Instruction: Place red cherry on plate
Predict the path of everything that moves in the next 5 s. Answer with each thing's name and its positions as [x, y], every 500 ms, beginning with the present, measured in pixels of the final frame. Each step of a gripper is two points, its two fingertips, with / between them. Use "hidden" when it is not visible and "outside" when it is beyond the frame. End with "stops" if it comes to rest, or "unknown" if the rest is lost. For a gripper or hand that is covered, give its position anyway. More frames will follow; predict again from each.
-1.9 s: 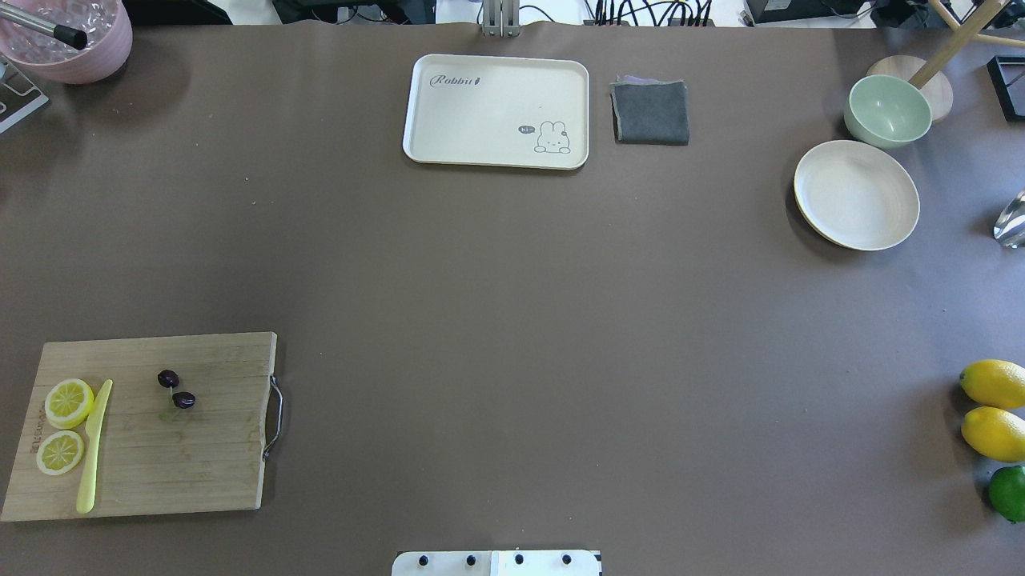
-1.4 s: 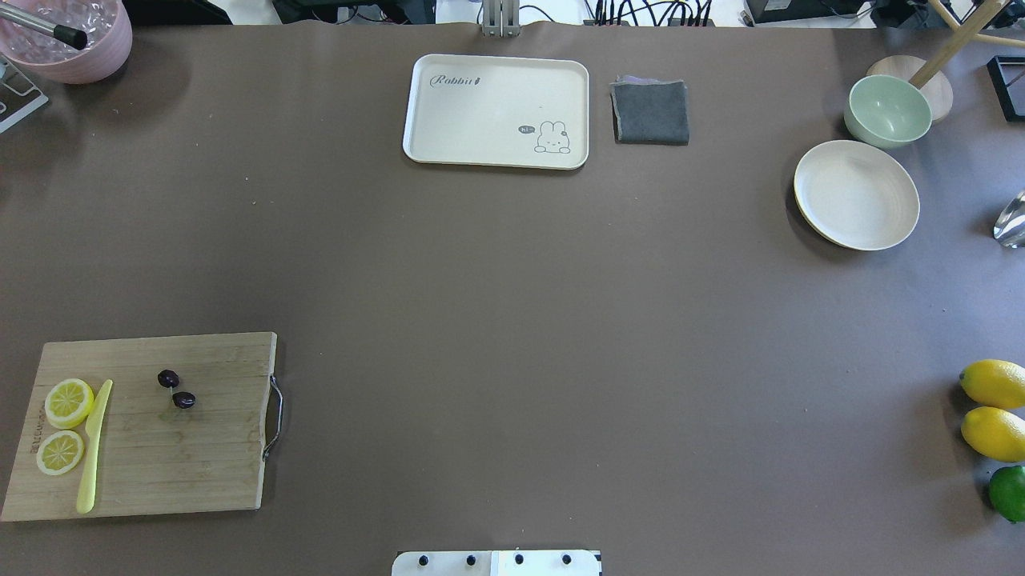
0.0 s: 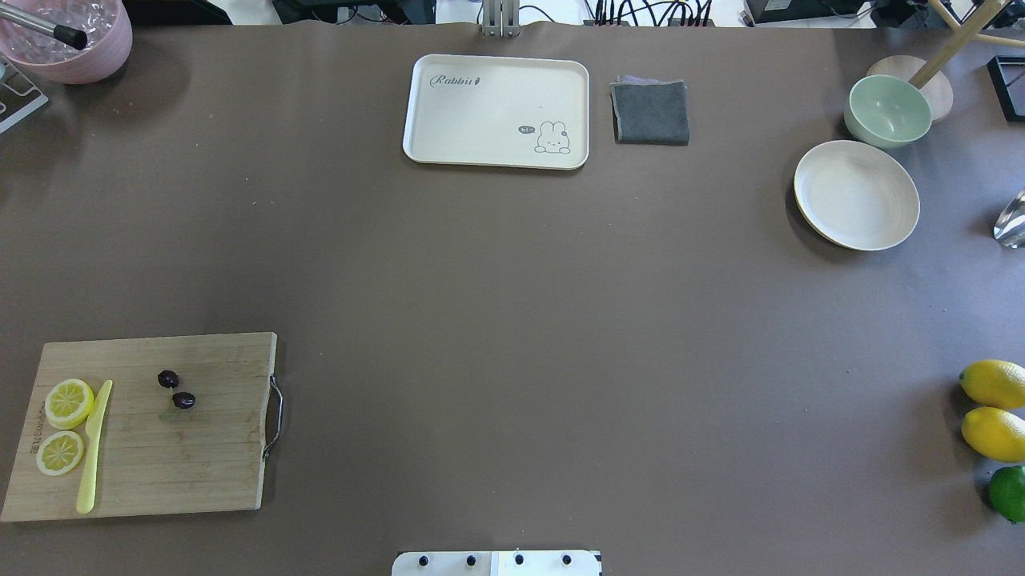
round cream plate: [857, 195] [857, 195] [857, 195] [857, 195] [857, 195] [854, 209] [807, 217] [714, 208] [621, 199] [569, 218] [533, 248]
robot's right gripper: outside [962, 203]/[1015, 202] [912, 211]/[957, 213] [901, 215]/[937, 219] [899, 221]/[932, 224] [901, 225]/[919, 226] [893, 213]/[898, 214] [830, 198]/[833, 199] [691, 216]/[693, 217] [584, 258]/[587, 259] [555, 298]/[559, 300]

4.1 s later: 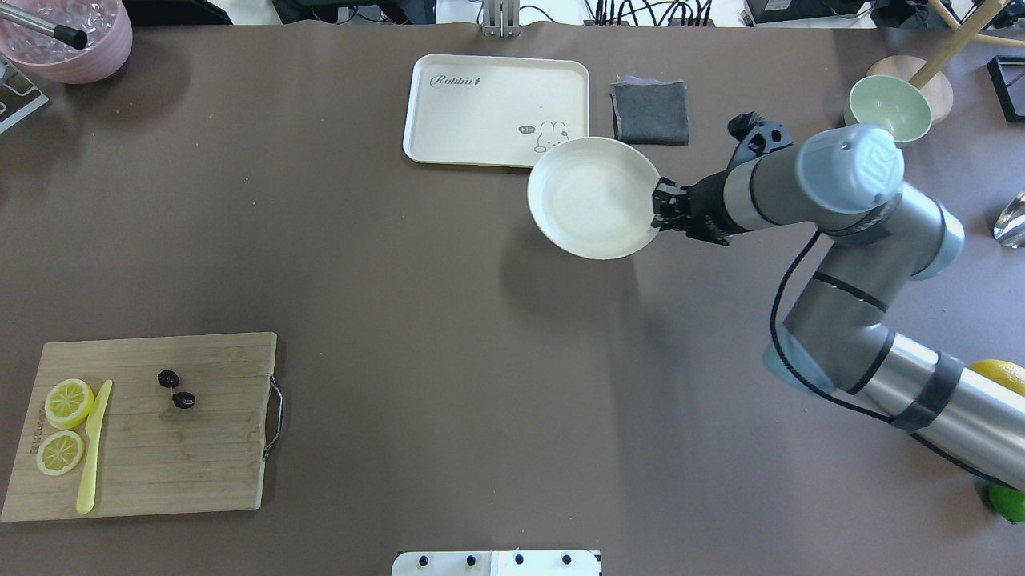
round cream plate: [596, 197] [559, 226] [523, 256] [495, 278] stops
robot's left gripper: outside outside outside outside [14, 223]/[65, 225] [72, 309]/[125, 311] [125, 365]/[181, 371] [155, 373]/[201, 380] [167, 370]/[208, 377] [177, 374]/[194, 377] [181, 376]/[191, 377]
robot's right gripper: [654, 224]/[656, 226] [573, 271]/[575, 272] [549, 301]/[560, 306] [561, 251]/[606, 270] [709, 153]/[771, 170] [914, 130]/[981, 136] outside outside stops

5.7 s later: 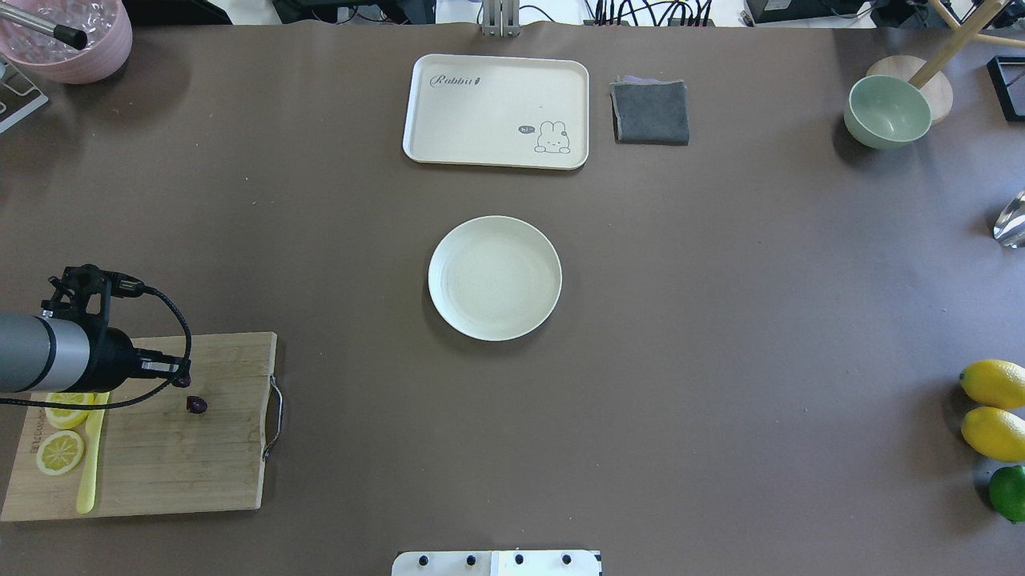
pair of dark red cherries: [189, 395] [253, 364] [358, 314] [448, 268] [470, 249] stops
robot's left gripper: [190, 371]/[195, 371] [246, 345]/[250, 345] [381, 276]/[385, 277] [452, 237]/[458, 236] [452, 226]/[488, 222] [398, 206]/[459, 200] [179, 112]/[250, 120] outside outside outside outside

